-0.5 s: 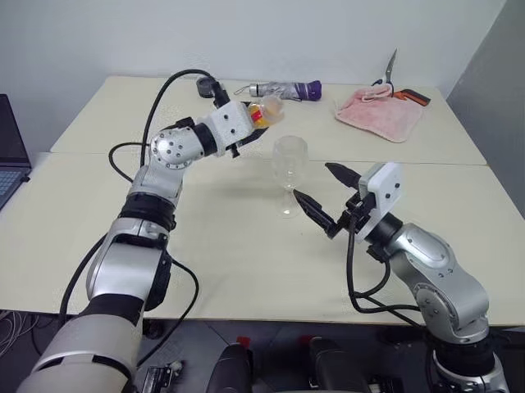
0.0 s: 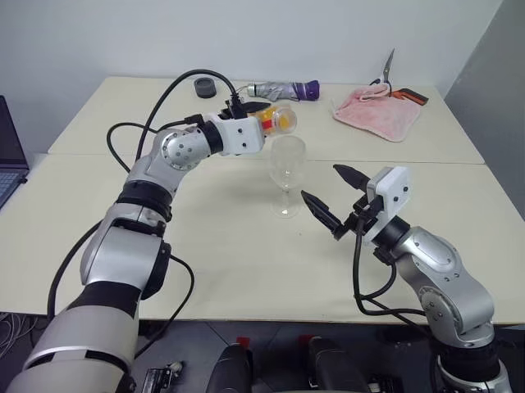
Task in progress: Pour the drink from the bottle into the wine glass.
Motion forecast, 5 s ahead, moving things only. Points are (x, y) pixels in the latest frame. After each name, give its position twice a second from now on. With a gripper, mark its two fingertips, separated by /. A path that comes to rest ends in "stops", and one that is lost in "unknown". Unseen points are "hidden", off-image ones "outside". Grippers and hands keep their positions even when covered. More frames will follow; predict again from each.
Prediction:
clear plastic bottle of orange drink: (267, 119) (265, 112) (263, 105) (260, 100) (256, 97) (255, 98) (255, 98) (256, 96) (260, 97) (264, 96) (224, 114)
left gripper: (272, 104)/(265, 133) (270, 98)/(260, 127) (269, 91)/(256, 121) (267, 86)/(252, 116) (263, 82)/(249, 113) (262, 83)/(248, 114) (262, 82)/(248, 113) (263, 79)/(249, 111) (267, 80)/(253, 111) (267, 77)/(264, 111) (213, 107)/(233, 122)
right gripper: (301, 190)/(333, 165) (301, 191)/(333, 166) (301, 193)/(332, 167) (303, 190)/(334, 164) (303, 191)/(335, 164) (301, 196)/(332, 169) (300, 199)/(331, 172) (299, 200)/(329, 173) (297, 201)/(327, 174) (294, 200)/(325, 172) (280, 210)/(307, 176)

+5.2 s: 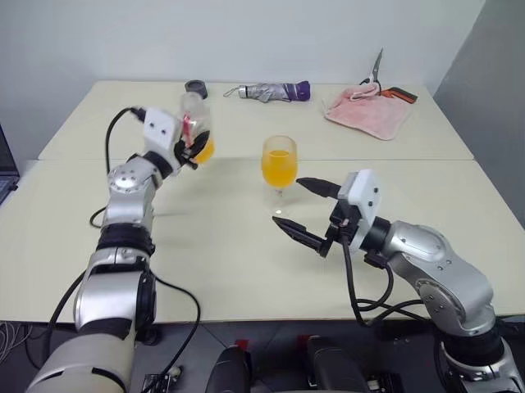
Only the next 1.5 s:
clear plastic bottle of orange drink: (197, 129) (170, 157) (165, 162) (164, 161)
left gripper: (178, 129)/(209, 130) (151, 155)/(182, 154) (142, 165)/(176, 166) (135, 174)/(173, 178)
right gripper: (272, 217)/(295, 180) (261, 221)/(282, 185) (270, 222)/(292, 189) (290, 223)/(315, 195)

